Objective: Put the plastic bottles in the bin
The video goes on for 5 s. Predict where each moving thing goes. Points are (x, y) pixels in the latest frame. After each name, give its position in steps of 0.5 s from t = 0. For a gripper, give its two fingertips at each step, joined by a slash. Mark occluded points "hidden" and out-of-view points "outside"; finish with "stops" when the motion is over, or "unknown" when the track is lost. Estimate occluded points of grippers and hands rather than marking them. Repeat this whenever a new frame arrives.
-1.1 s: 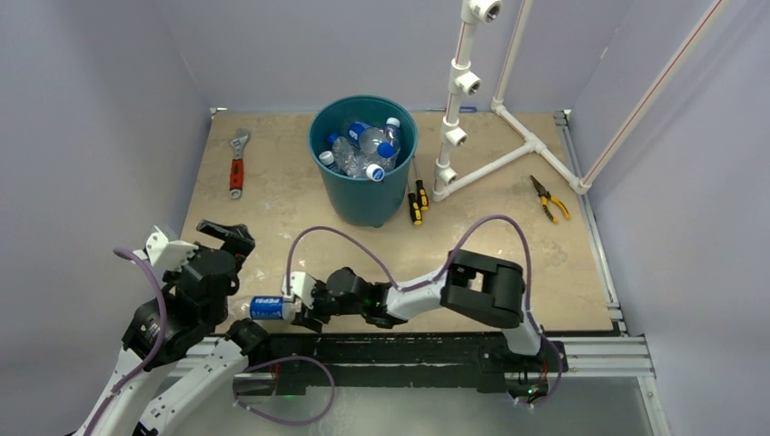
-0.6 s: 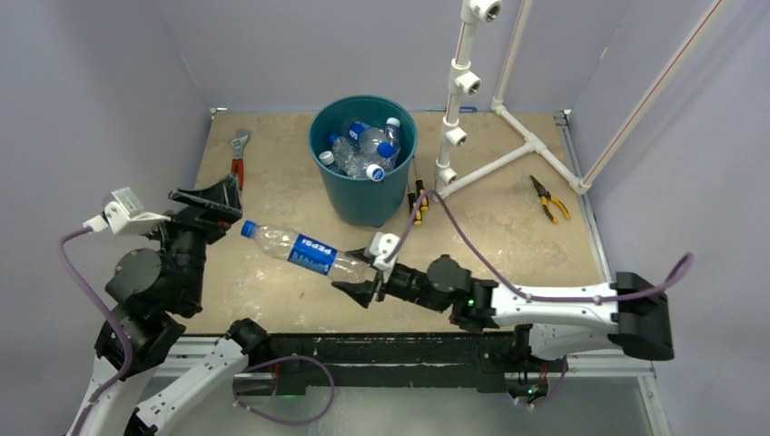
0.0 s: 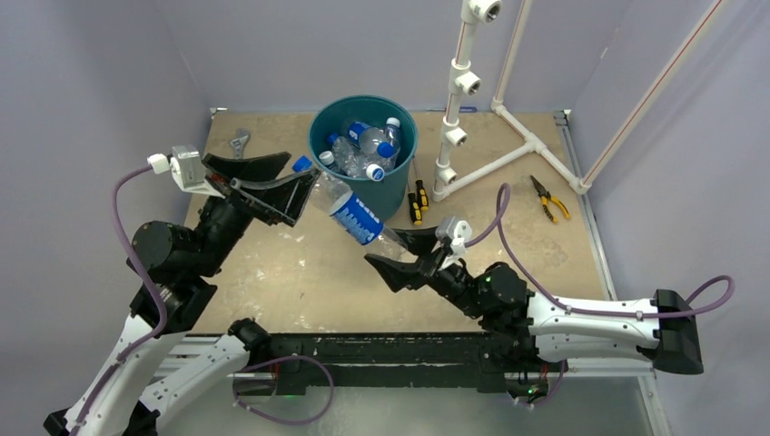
clear Pepsi bottle with blue label: (353, 211) (366, 193) (357, 190) (355, 191) (330, 126) (330, 106) (339, 107) (345, 109) (346, 114) (346, 119) (349, 122)
robot's left gripper: (291, 151)/(318, 167) (349, 172)/(361, 192) (360, 183)/(363, 192) (360, 184)/(364, 194) (324, 122)/(336, 133) (341, 92)/(357, 98) (338, 97)/(352, 103) (339, 101)/(359, 109) (333, 100)/(364, 111) (333, 108)/(364, 119) (335, 117)/(366, 128)
robot's right gripper: (367, 253)/(383, 230) (378, 239)/(395, 217) (367, 242)/(384, 218) (367, 267)/(386, 223) (379, 253)/(400, 211) (385, 263)/(408, 226) (399, 264)/(421, 228) (404, 265)/(426, 229) (404, 262)/(427, 228) (424, 248)/(449, 218) (434, 241)/(460, 214)

